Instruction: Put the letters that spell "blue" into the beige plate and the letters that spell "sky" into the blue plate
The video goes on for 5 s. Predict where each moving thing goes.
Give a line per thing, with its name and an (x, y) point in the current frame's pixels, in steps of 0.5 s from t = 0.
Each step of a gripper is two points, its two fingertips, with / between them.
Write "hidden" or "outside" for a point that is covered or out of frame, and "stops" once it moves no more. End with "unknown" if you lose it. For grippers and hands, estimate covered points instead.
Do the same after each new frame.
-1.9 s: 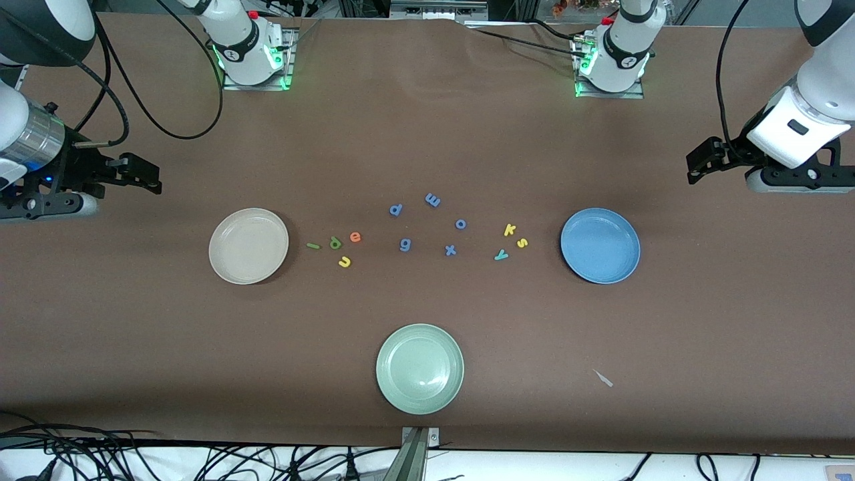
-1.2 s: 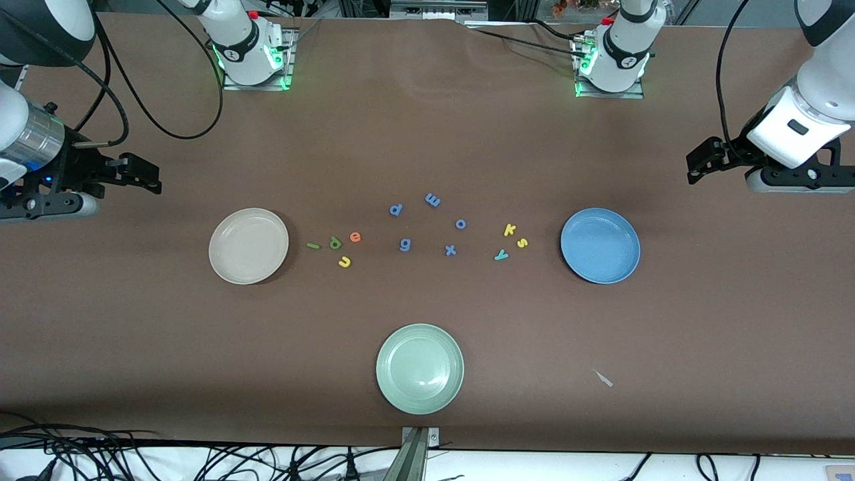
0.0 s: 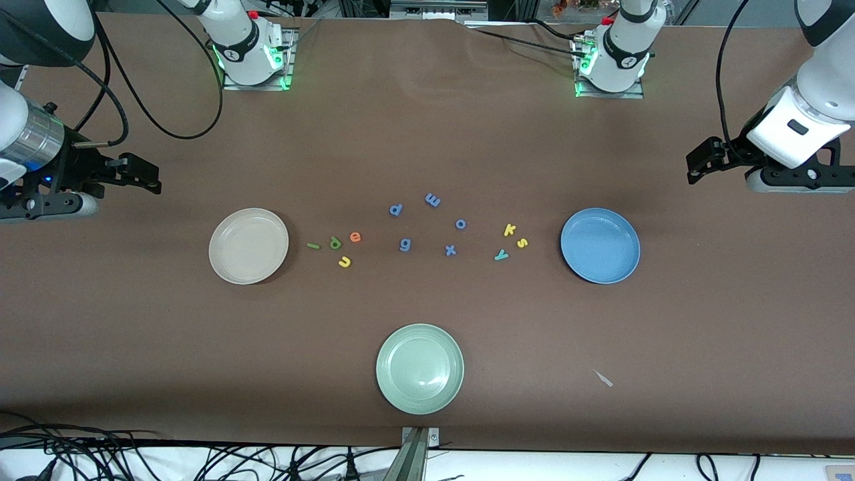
robot's left gripper: (691, 178)/(744, 179) (691, 178)/(744, 179) (688, 174)/(741, 183) (680, 176)/(732, 196) (620, 195)/(663, 220) (551, 225)/(585, 253) (511, 239)/(538, 265) (488, 240)/(512, 266) (491, 245)/(509, 266) (499, 254)/(505, 260) (509, 255)/(513, 258)
robot's right gripper: (105, 193)/(157, 189) (105, 193)/(157, 189) (110, 196)/(161, 192) (127, 196)/(177, 191) (147, 194)/(195, 187) (224, 218)/(266, 213) (289, 229)/(327, 231) (299, 241)/(334, 244) (293, 245)/(326, 247) (296, 245)/(323, 247) (304, 247)/(316, 248)

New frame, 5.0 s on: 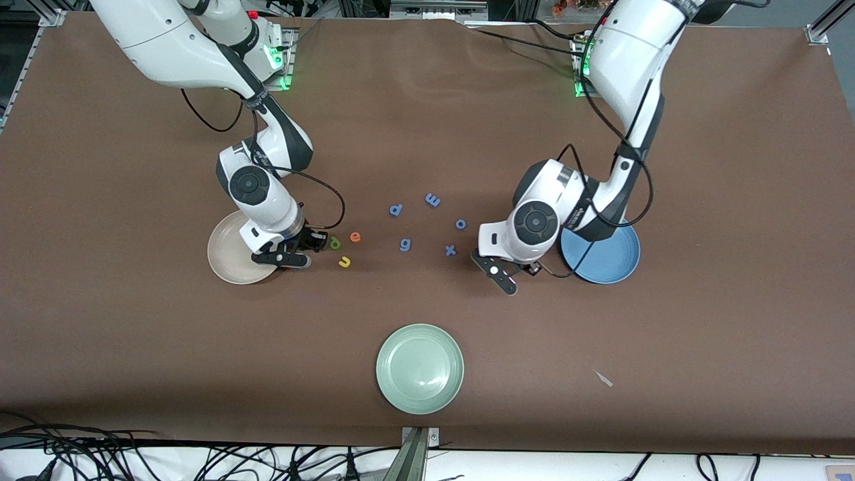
green letter b: (335, 243) (335, 243) (335, 243) (335, 243) (335, 243) (335, 243) (335, 243) (335, 243) hidden hidden (255, 254)
robot's left gripper: (512, 255)/(515, 258) (565, 252)/(569, 255) (585, 239)/(590, 243) (568, 235)/(594, 255) (527, 234)/(563, 245) (505, 244)/(540, 242) (510, 244)/(530, 242) (515, 245)/(526, 244) (525, 245)/(535, 245) (572, 246)/(582, 247) (562, 243)/(592, 247)
robot's right gripper: (304, 247)/(316, 248) (280, 246)/(294, 247) (240, 250)/(262, 248) (293, 232)/(321, 237) (324, 229)/(352, 235) (319, 235)/(346, 241) (323, 239)/(346, 243) (327, 240)/(344, 243) (314, 243)/(324, 244) (251, 250)/(263, 249) (254, 245)/(276, 244)

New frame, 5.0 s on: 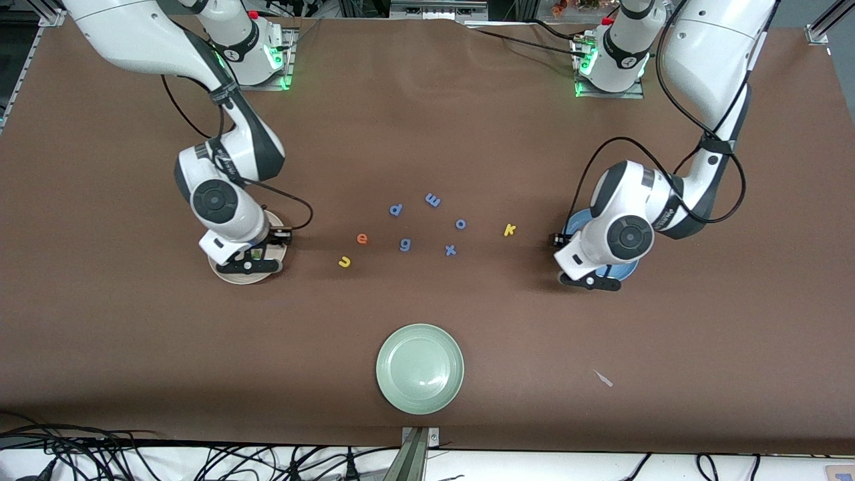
yellow letter u: (345, 262) hidden hidden hidden hidden hidden hidden hidden hidden (272, 240) (272, 240)
yellow letter k: (509, 230) hidden hidden hidden hidden hidden hidden hidden hidden (607, 261) (607, 261)
robot's left gripper: (558, 242)/(590, 246) (511, 221)/(545, 232) (500, 223)/(525, 234) (506, 226)/(518, 232) (509, 228)/(517, 231) (566, 238)/(575, 242) (611, 245)/(635, 258) (604, 235)/(643, 254) (629, 221)/(680, 235) (676, 217)/(730, 225) (671, 197)/(723, 201)
robot's right gripper: (258, 244)/(280, 243) (318, 237)/(340, 242) (332, 256)/(355, 263) (333, 262)/(355, 268) (339, 265)/(348, 267) (304, 257)/(315, 258) (263, 248)/(276, 248) (284, 234)/(315, 242) (329, 232)/(358, 244) (339, 231)/(367, 244) (348, 236)/(364, 243)

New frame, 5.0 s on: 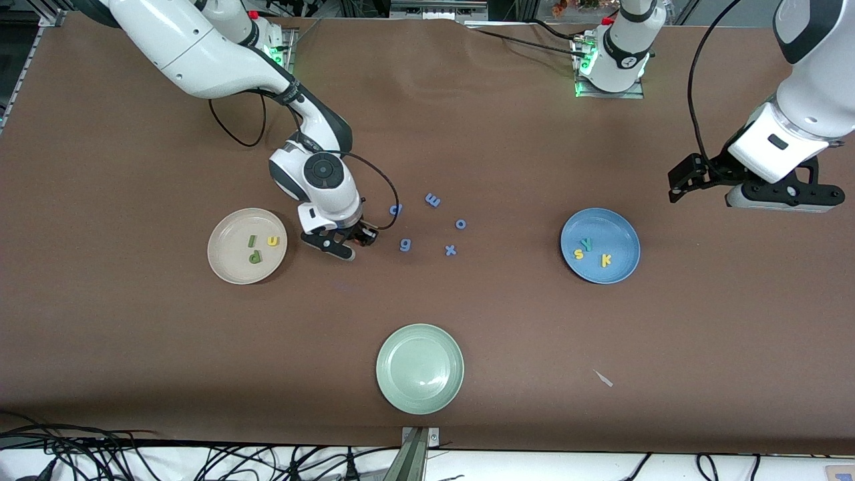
robot's right gripper: (349, 236)/(363, 242) (351, 238)/(361, 242) (304, 245)/(315, 246) (243, 241)/(266, 239) (224, 222)/(265, 222) (144, 176)/(194, 172) (110, 167)/(161, 162) (104, 166)/(157, 159) stops

